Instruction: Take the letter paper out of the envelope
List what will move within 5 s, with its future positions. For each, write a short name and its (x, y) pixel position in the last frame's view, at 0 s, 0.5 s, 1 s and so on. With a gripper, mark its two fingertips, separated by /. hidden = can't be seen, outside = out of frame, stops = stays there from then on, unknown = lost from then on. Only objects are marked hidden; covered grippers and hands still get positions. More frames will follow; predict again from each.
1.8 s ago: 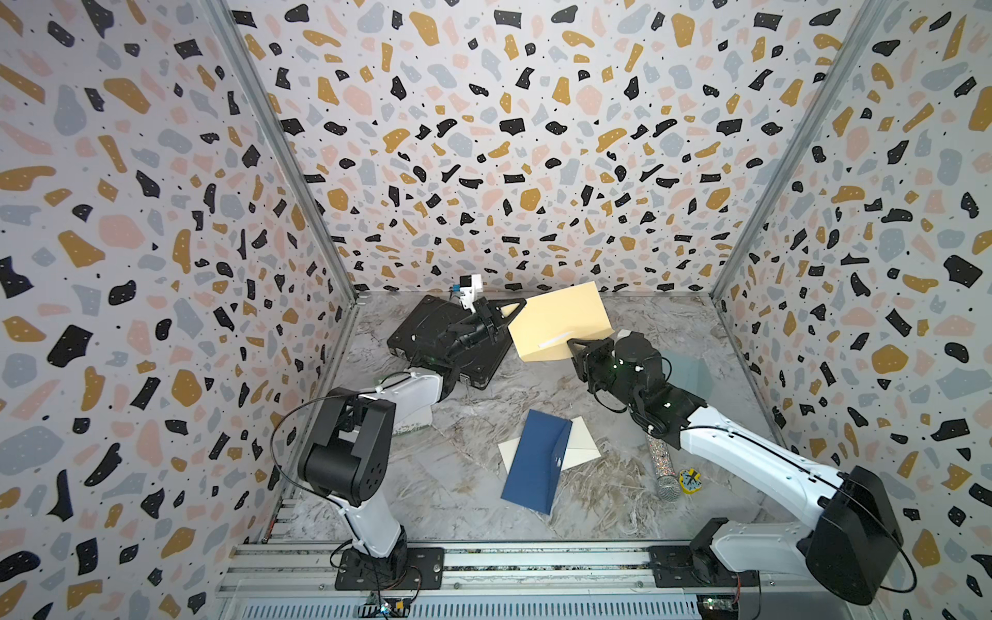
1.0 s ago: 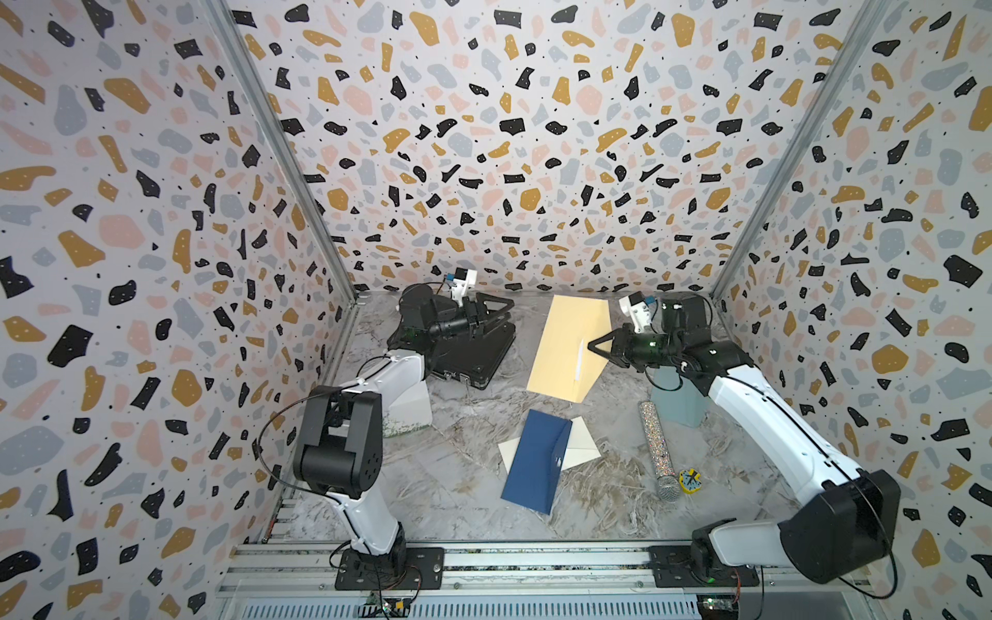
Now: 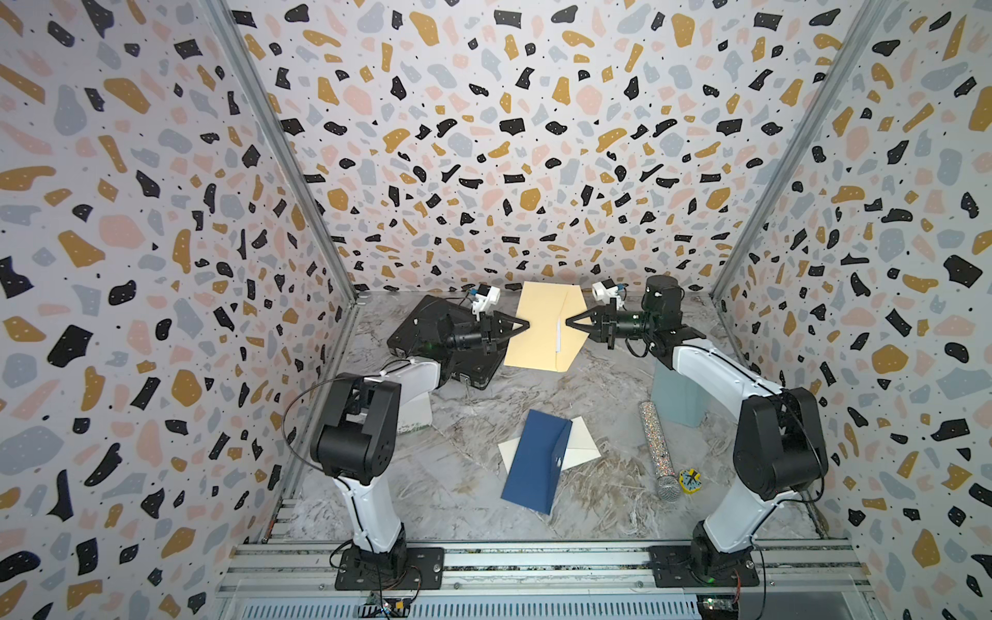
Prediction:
yellow envelope: (546, 326) (547, 319) (551, 311) (555, 305) (556, 303) (574, 308) (595, 304) (583, 309) (574, 320) (569, 327) (567, 328)
left gripper: (530, 322)/(530, 326) (530, 315)/(530, 318) (535, 307)/(535, 310) (537, 304)/(537, 307) (536, 303)/(536, 306) (541, 302)/(535, 315) (560, 310)/(543, 326) (587, 322)/(569, 334) (583, 327)/(570, 335) (580, 331)/(570, 338) (574, 336)/(570, 339)
right gripper: (566, 319)/(566, 322) (567, 322)/(567, 326) (569, 320)/(569, 324) (571, 316)/(570, 324) (573, 318)/(570, 328) (589, 326)/(586, 336) (606, 327)/(604, 336) (598, 333)/(597, 341) (590, 342)/(588, 349) (584, 347)/(583, 353) (581, 349)/(580, 355)

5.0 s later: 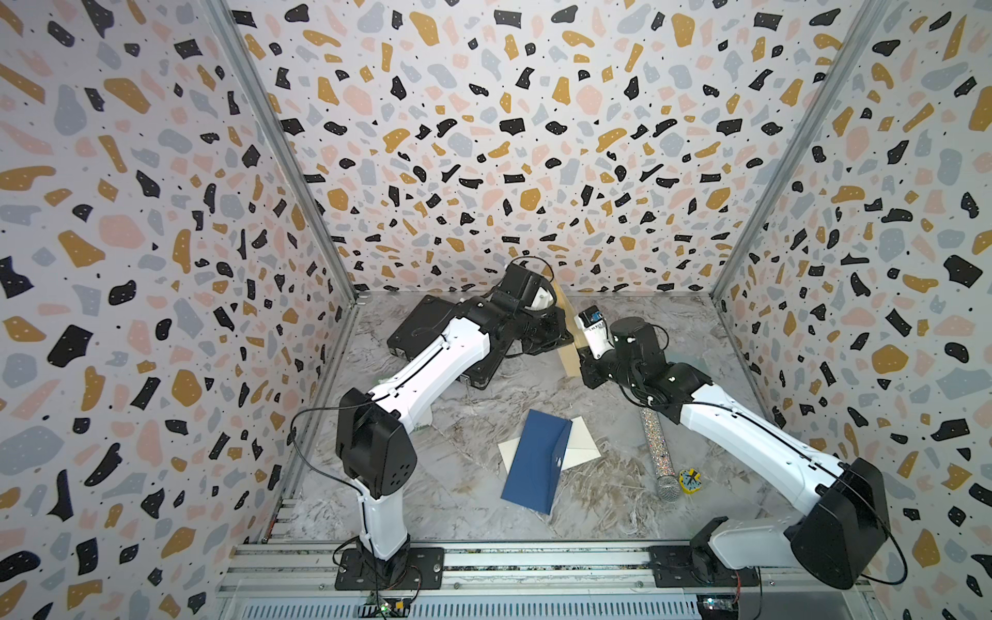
yellow envelope: (567, 329) (573, 341) (618, 326) (629, 317) (619, 332) stops
blue-bordered letter paper: hidden (575, 327) (568, 300) (554, 329) (553, 333) (560, 329) (564, 321) (564, 321) (566, 321) stops
left gripper: (573, 336)/(570, 339) (580, 324)/(577, 327) (563, 301)/(562, 304) (548, 332)/(546, 335) (546, 336)/(544, 339) (550, 330)/(549, 333) (553, 322)/(552, 326) stops
right gripper: (581, 349)/(580, 355) (584, 353)/(583, 360) (625, 338)/(622, 346) (637, 324)/(635, 331) (642, 340)/(647, 352) (656, 321)/(665, 335) (591, 324)/(594, 341) (584, 321)/(586, 336) (581, 321)/(584, 336) (581, 317)/(586, 335) (570, 320)/(571, 333)

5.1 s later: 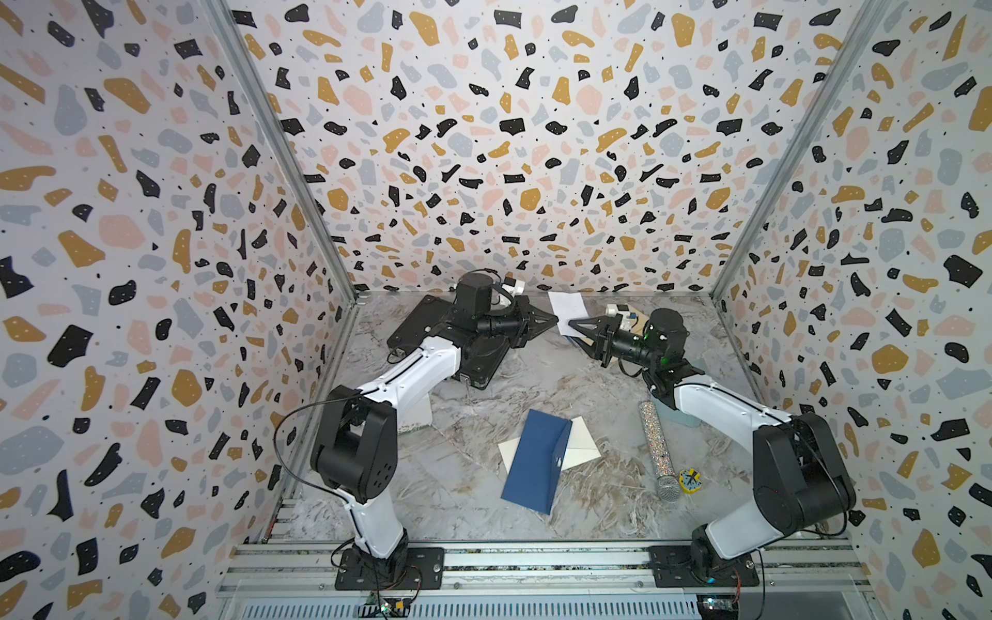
blue-bordered letter paper: (570, 315) (572, 315) (576, 315) (580, 322) (581, 344) (576, 346) (567, 349) (559, 348) (543, 337) (516, 358) (485, 423)
left gripper: (558, 318)/(556, 321) (563, 318)/(561, 321) (562, 319)/(559, 327) (565, 312)/(556, 335) (561, 316)/(547, 345) (564, 334)/(549, 363) (563, 343)/(554, 355) (556, 335)/(553, 339) (538, 320)/(536, 323) (511, 341)/(509, 344) (476, 412)/(473, 415)
right gripper: (569, 321)/(569, 333) (566, 322)/(569, 330) (569, 324)/(570, 328) (576, 334)/(576, 337) (590, 353)/(589, 357) (594, 357)/(592, 362) (588, 360)/(587, 364) (584, 361)/(581, 369) (583, 367)/(586, 382) (567, 360)/(582, 381) (555, 369)/(568, 384)

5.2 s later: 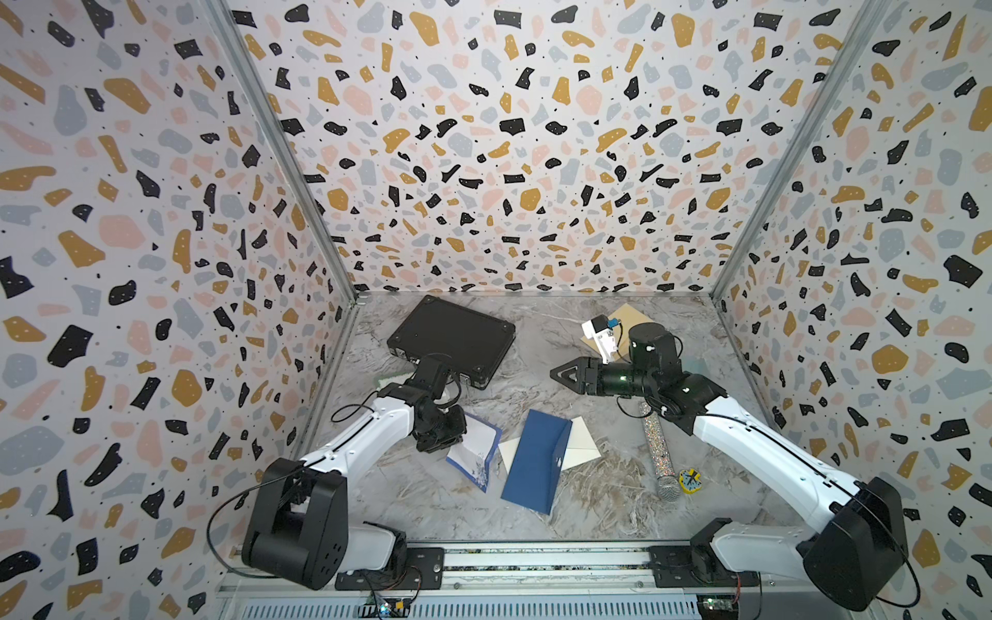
blue-bordered letter paper: (473, 450) (455, 465) stops
dark blue envelope: (536, 462) (536, 462) (536, 462) (536, 462) (536, 462) (536, 462) (536, 462) (540, 445) (566, 377) (566, 352) (560, 341)
left gripper: (462, 440)/(459, 443) (446, 459)/(443, 462) (439, 463)/(434, 468) (461, 443)/(450, 454) (493, 431)/(481, 443) (507, 449)/(494, 458) (506, 458)/(492, 467) (509, 449)/(494, 459) (536, 387)/(518, 404) (543, 357)/(529, 371) (543, 338)/(536, 347)
right gripper: (550, 372)/(563, 384) (550, 380)/(564, 391) (552, 386)/(566, 397) (566, 409)/(573, 422) (563, 421)/(568, 441) (535, 427)/(547, 449) (524, 434)/(538, 450) (537, 411)/(545, 422) (582, 361)/(584, 367) (587, 341)/(588, 345) (581, 329)/(581, 332)

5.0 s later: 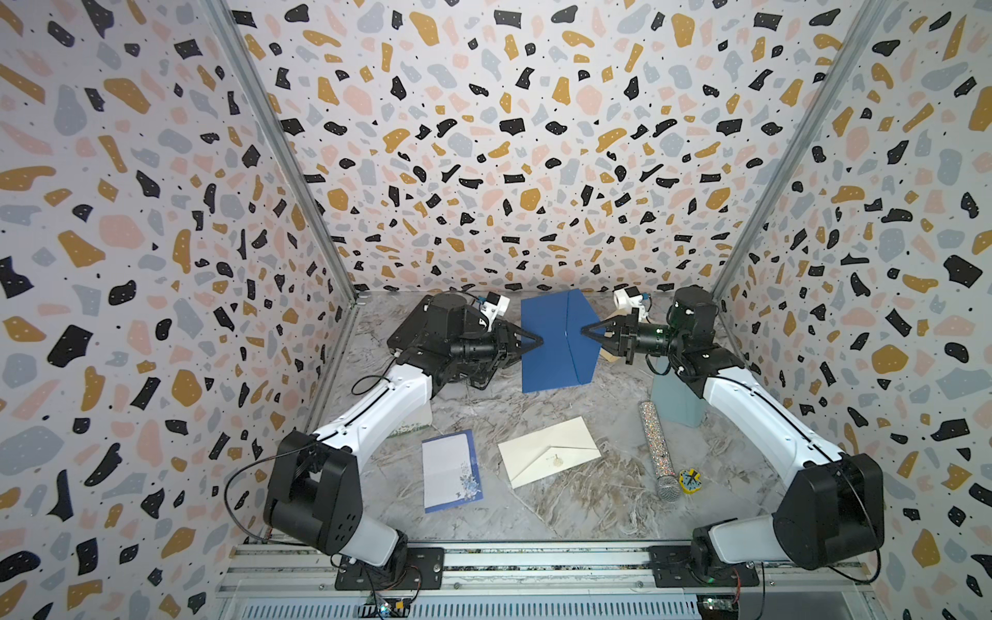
dark blue envelope: (560, 341) (558, 334) (556, 321) (556, 315) (557, 319) (579, 322) (587, 326) (578, 331) (570, 335) stops
left gripper: (543, 338)/(536, 347) (543, 327)/(540, 332) (541, 314)/(539, 317) (540, 308)/(539, 311) (543, 310)/(540, 315) (540, 319)/(534, 333) (557, 318)/(546, 336) (576, 314)/(562, 330) (574, 321)/(564, 332) (565, 330)/(561, 336) (557, 333)/(554, 338)
right gripper: (581, 329)/(581, 332) (581, 325)/(581, 328) (579, 326)/(582, 330) (576, 328)/(581, 337) (575, 332)/(581, 343) (594, 337)/(597, 347) (603, 346)/(604, 354) (595, 355)/(595, 363) (584, 360)/(584, 367) (582, 361)/(582, 368) (577, 365)/(577, 373)

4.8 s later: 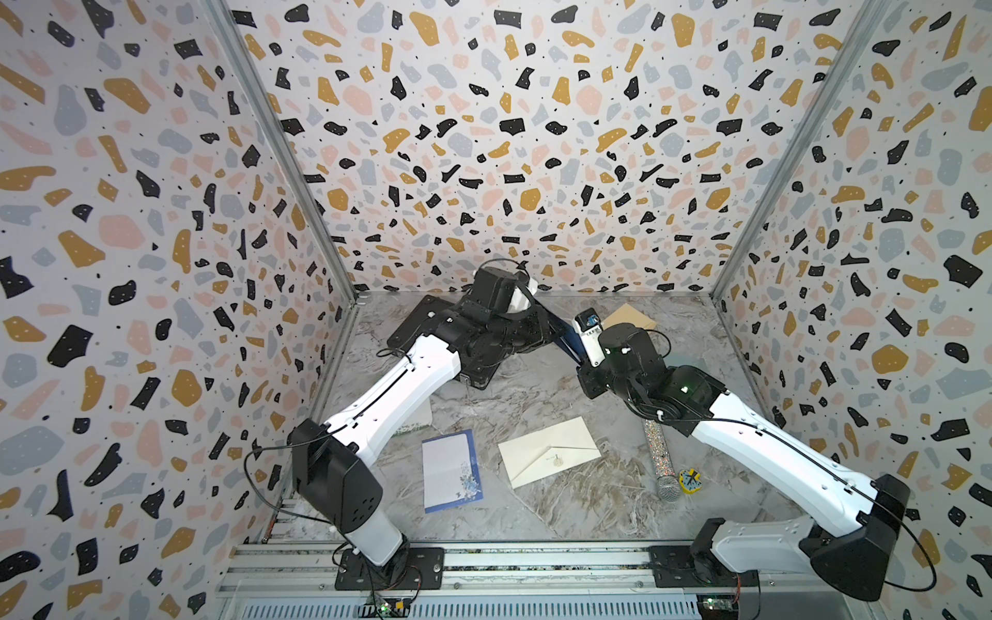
dark blue envelope: (567, 339) (561, 343) (564, 344) (592, 338) (571, 329) (556, 324) stops
folded white letter paper: hidden hidden hidden (561, 313) (527, 339) (522, 355) (525, 357) (539, 348) (558, 352) stops
left gripper: (558, 333)/(555, 338) (555, 333)/(552, 338) (555, 333)/(553, 338) (547, 307)/(546, 310) (514, 334)/(513, 337) (509, 350)/(507, 353) (512, 351)/(510, 354) (525, 342)/(523, 345) (543, 344)/(541, 347) stops
right gripper: (580, 363)/(580, 370) (573, 369)/(573, 377) (577, 364)/(577, 372) (598, 350)/(598, 358) (582, 329)/(583, 337) (570, 328)/(574, 337) (576, 330)/(584, 344) (582, 323)/(591, 339) (577, 346)/(585, 364) (579, 358)/(587, 375) (580, 361)/(589, 378)

